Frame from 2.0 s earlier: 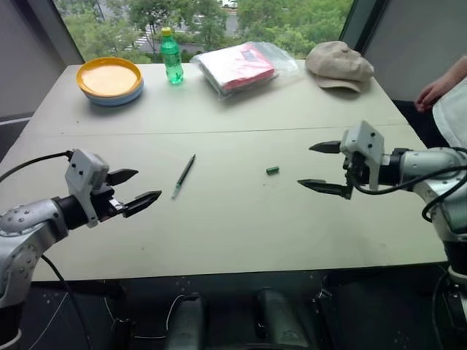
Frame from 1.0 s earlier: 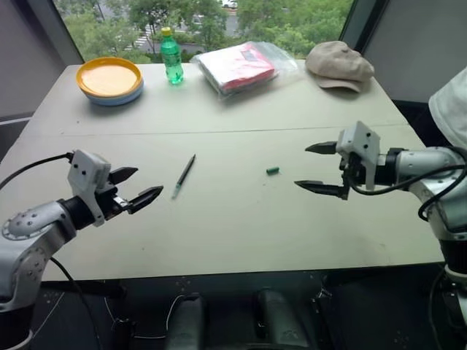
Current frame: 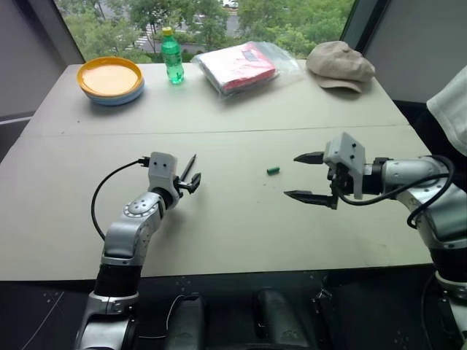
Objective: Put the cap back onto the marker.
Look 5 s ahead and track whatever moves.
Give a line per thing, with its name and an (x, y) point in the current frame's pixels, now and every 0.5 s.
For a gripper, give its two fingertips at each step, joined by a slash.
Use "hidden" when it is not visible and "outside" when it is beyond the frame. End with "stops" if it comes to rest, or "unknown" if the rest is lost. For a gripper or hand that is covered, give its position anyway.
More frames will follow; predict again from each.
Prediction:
dark slim marker: (184, 176) (181, 176) (178, 175) (176, 177) (175, 174) (169, 176) (166, 175) (166, 175) (167, 175) (177, 179) (197, 182)
small green marker cap: (273, 171) (273, 171) (273, 171) (273, 171) (273, 171) (271, 171) (268, 170) (267, 170) (262, 173) (259, 174) (248, 161)
left gripper: (169, 170)/(201, 173) (171, 173)/(191, 175) (175, 176)/(180, 177) (173, 178)/(178, 179) (171, 175)/(176, 179) (165, 176)/(169, 181) (163, 176)/(167, 180) (163, 176)/(167, 180) (165, 175)/(169, 180) (174, 179)/(178, 183) (195, 180)/(196, 185)
right gripper: (293, 160)/(283, 192) (292, 159)/(282, 192) (290, 157)/(280, 191) (288, 158)/(278, 191) (273, 149)/(264, 175) (275, 160)/(266, 180) (270, 160)/(259, 178) (267, 164)/(262, 174) (263, 169)/(261, 175) (258, 170)/(257, 176) (247, 158)/(246, 164)

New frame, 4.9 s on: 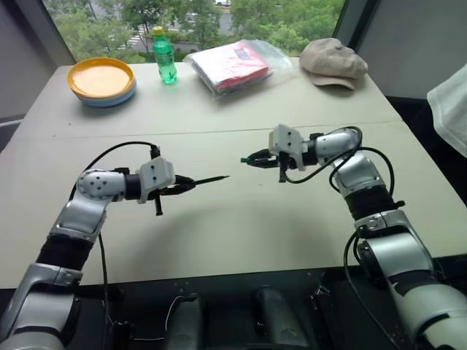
dark slim marker: (197, 182) (198, 180) (199, 178) (201, 175) (204, 173) (205, 174) (205, 177) (203, 178) (202, 180) (199, 182) (172, 185)
small green marker cap: (248, 160) (246, 164) (245, 167) (243, 168) (242, 169) (239, 171) (237, 173) (235, 175) (233, 177) (229, 176) (197, 171)
left gripper: (195, 181)/(196, 185) (196, 179)/(197, 183) (197, 176)/(198, 181) (199, 174)/(200, 178) (201, 172)/(202, 176) (202, 173)/(203, 177) (202, 175)/(203, 180) (200, 177)/(201, 181) (200, 178)/(200, 183) (196, 181)/(198, 185) (169, 185)/(172, 189)
right gripper: (247, 157)/(247, 163) (245, 160)/(245, 166) (243, 163)/(243, 170) (242, 165)/(242, 171) (241, 166)/(240, 172) (239, 167)/(239, 173) (237, 170)/(237, 176) (234, 172)/(234, 178) (231, 174)/(231, 181) (227, 170)/(229, 187) (232, 156)/(233, 191)

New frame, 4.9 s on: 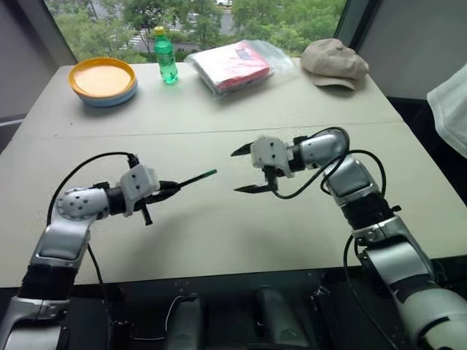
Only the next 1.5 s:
dark slim marker: (182, 184) (132, 186) (117, 194) (114, 197)
small green marker cap: (210, 173) (143, 164) (123, 172) (119, 176)
left gripper: (179, 184)/(181, 188) (129, 189)/(134, 191) (116, 197)/(121, 199) (100, 191)/(131, 192)
right gripper: (231, 155)/(233, 190) (238, 160)/(235, 193) (238, 162)/(234, 196) (240, 164)/(238, 199)

